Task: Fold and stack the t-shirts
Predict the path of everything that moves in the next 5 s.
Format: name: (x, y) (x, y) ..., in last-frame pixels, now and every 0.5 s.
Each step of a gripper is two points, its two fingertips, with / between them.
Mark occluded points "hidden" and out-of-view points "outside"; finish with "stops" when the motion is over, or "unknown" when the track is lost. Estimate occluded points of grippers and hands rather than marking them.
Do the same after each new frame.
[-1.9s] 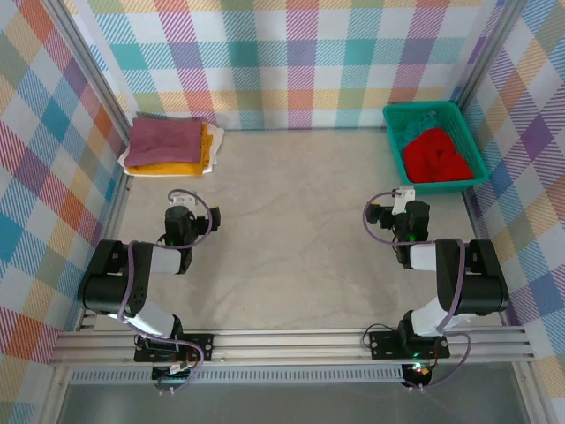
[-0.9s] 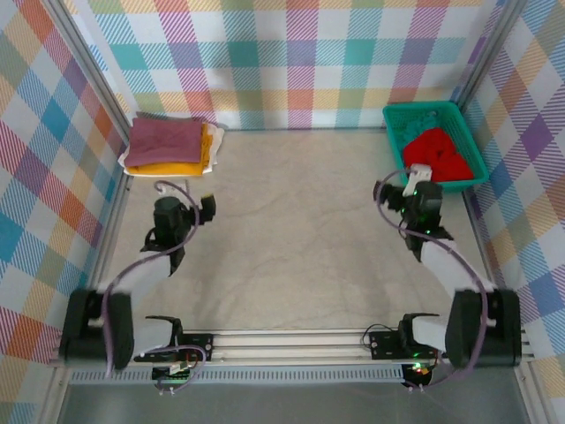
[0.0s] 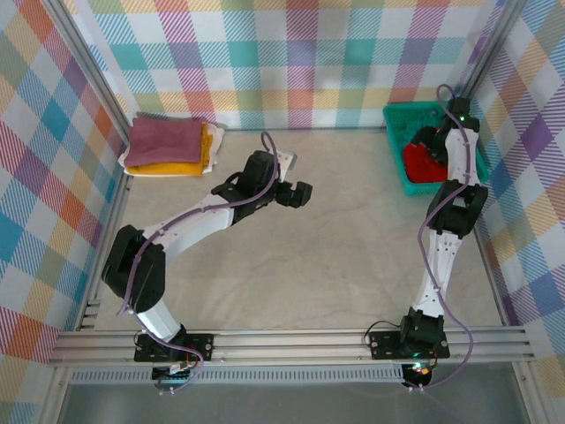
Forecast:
red t-shirt: (433, 160) (432, 157) (435, 144) (371, 124) (324, 200) (321, 225) (321, 225) (318, 225) (301, 222) (288, 220) (292, 201)
robot's left gripper: (270, 171)/(299, 182) (255, 175)/(286, 184) (252, 168)/(284, 177) (246, 159)/(280, 168) (253, 170)/(271, 177) (261, 194)/(281, 204) (280, 202)/(295, 212) (281, 205)/(281, 205) (237, 186)/(237, 186) (211, 203)/(211, 203) (182, 200)/(182, 200)
robot's right gripper: (420, 144)/(439, 156) (423, 144)/(424, 144) (451, 90)/(451, 90) (425, 40)/(427, 40) (357, 104)/(359, 105) (338, 141)/(352, 146) (344, 229)/(356, 234) (348, 261)/(355, 265) (349, 238)/(349, 238) (335, 256)/(339, 258) (352, 194)/(352, 194)

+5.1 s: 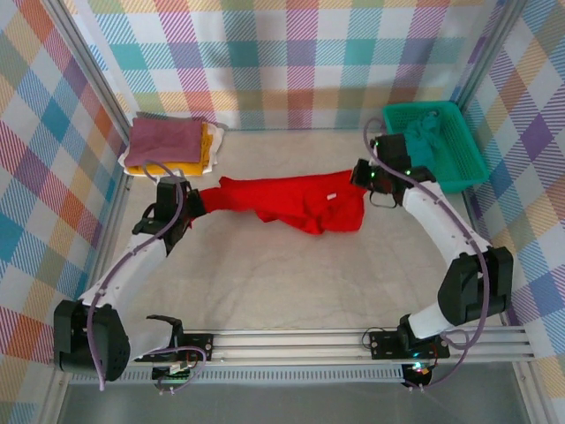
red t-shirt: (292, 199) (298, 185) (291, 185) (296, 184) (299, 203) (300, 231) (300, 231) (297, 229) (296, 215) (308, 199) (306, 198)
robot's left gripper: (179, 197)/(179, 197) (185, 195)/(185, 195) (173, 177)/(173, 177) (150, 143)/(150, 143) (208, 94)/(234, 95) (213, 191)/(237, 193) (205, 238)/(221, 233) (196, 234)/(208, 227) (184, 234)/(197, 227) (182, 214)/(196, 207) (227, 220)/(240, 215)
robot's right gripper: (359, 173)/(359, 173) (371, 148)/(372, 148) (385, 160)/(386, 160) (411, 147)/(412, 147) (374, 121)/(391, 128) (342, 172)/(356, 175) (320, 175)/(333, 177) (312, 175)/(320, 176) (320, 142)/(321, 142) (344, 104)/(357, 115) (330, 173)/(331, 173)

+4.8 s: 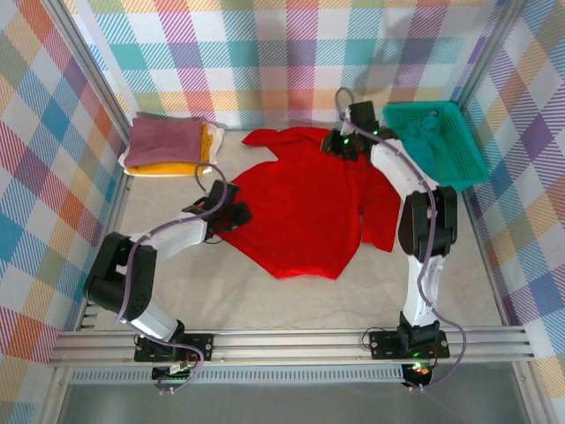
red t-shirt: (309, 199) (302, 196) (289, 214) (290, 223) (291, 230) stops
robot's left gripper: (220, 214)/(234, 209) (217, 212)/(227, 204) (211, 189)/(223, 184) (190, 187)/(205, 181) (204, 196)/(216, 192) (185, 224)/(197, 219) (184, 215)/(197, 210) (187, 212)/(200, 207) stops
robot's right gripper: (329, 145)/(334, 146) (333, 205)/(333, 205) (278, 256)/(279, 256) (314, 186)/(316, 186) (312, 165)/(313, 165) (352, 178)/(353, 178) (327, 141)/(340, 142) (332, 148)/(341, 151) (342, 151)/(342, 151) (323, 140)/(336, 139) (320, 150)/(330, 146)

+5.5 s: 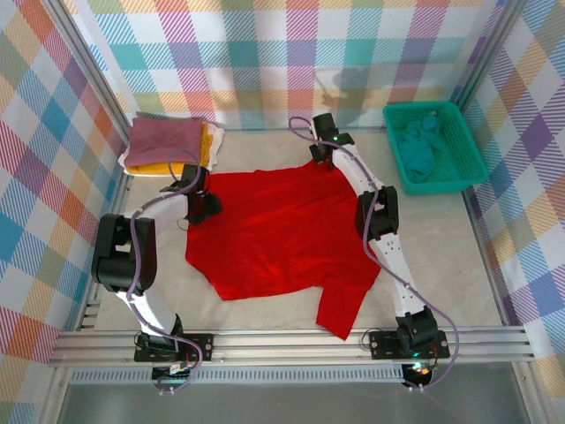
red t-shirt: (293, 232) (297, 229) (304, 223) (306, 223) (309, 222) (316, 220) (321, 217) stops
robot's left gripper: (191, 212)/(205, 207) (190, 213)/(205, 208) (187, 210)/(202, 205) (183, 223)/(199, 217) (212, 248)/(218, 246) (258, 191)/(259, 191) (241, 203)/(255, 204) (262, 195)/(278, 196) (262, 200)/(272, 200) (266, 199)/(269, 199) (269, 194)/(269, 194)
robot's right gripper: (328, 148)/(328, 148) (349, 133)/(349, 133) (353, 129)/(365, 131) (354, 133)/(370, 137) (342, 205)/(357, 208) (355, 209)/(372, 213) (357, 205)/(375, 209) (356, 217)/(374, 221) stops

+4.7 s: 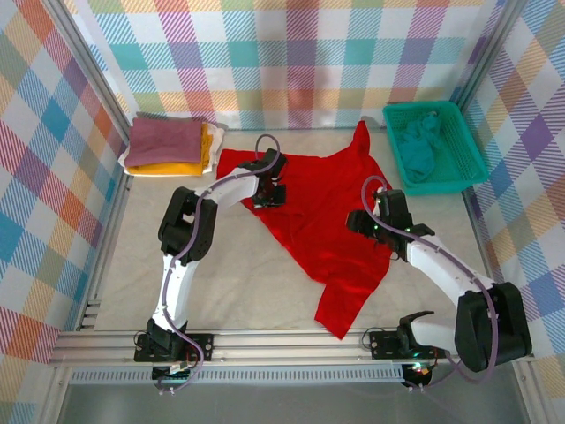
red t-shirt: (321, 217) (321, 217) (309, 220) (304, 224) (303, 225) (302, 223) (294, 230) (290, 231) (290, 228) (290, 222) (290, 218)
robot's left gripper: (268, 199)/(268, 199) (267, 189)/(267, 189) (200, 222)/(200, 222) (183, 262)/(183, 262) (177, 259)/(177, 259) (178, 258)/(178, 258) (171, 271)/(171, 271) (165, 280)/(165, 280) (171, 267)/(171, 267) (172, 255)/(173, 255) (171, 246)/(171, 246)
robot's right gripper: (355, 218)/(373, 222) (355, 217)/(372, 221) (353, 236)/(371, 241) (350, 313)/(369, 320) (344, 325)/(358, 332) (344, 304)/(345, 305) (376, 297)/(376, 297) (390, 287)/(391, 288) (379, 268)/(379, 268) (375, 240)/(375, 241) (372, 221)/(373, 221)

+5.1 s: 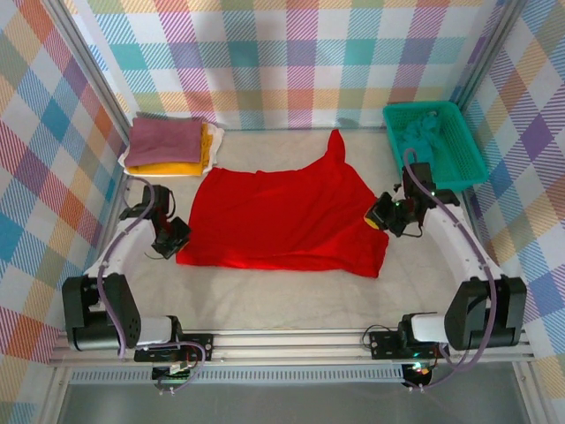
robot's left gripper: (171, 244)/(172, 243) (164, 222)/(175, 215) (178, 255)/(193, 249) (184, 253)/(199, 247) (186, 250)/(197, 246) (181, 245)/(194, 240) stops
robot's right gripper: (371, 218)/(372, 218) (361, 185)/(367, 192) (358, 245)/(367, 252) (354, 248)/(363, 255) (356, 251)/(356, 252) (354, 234)/(354, 234) (352, 221)/(353, 221) (335, 190)/(341, 194) (338, 193)/(349, 198) (334, 209)/(346, 210) (340, 218)/(340, 218)

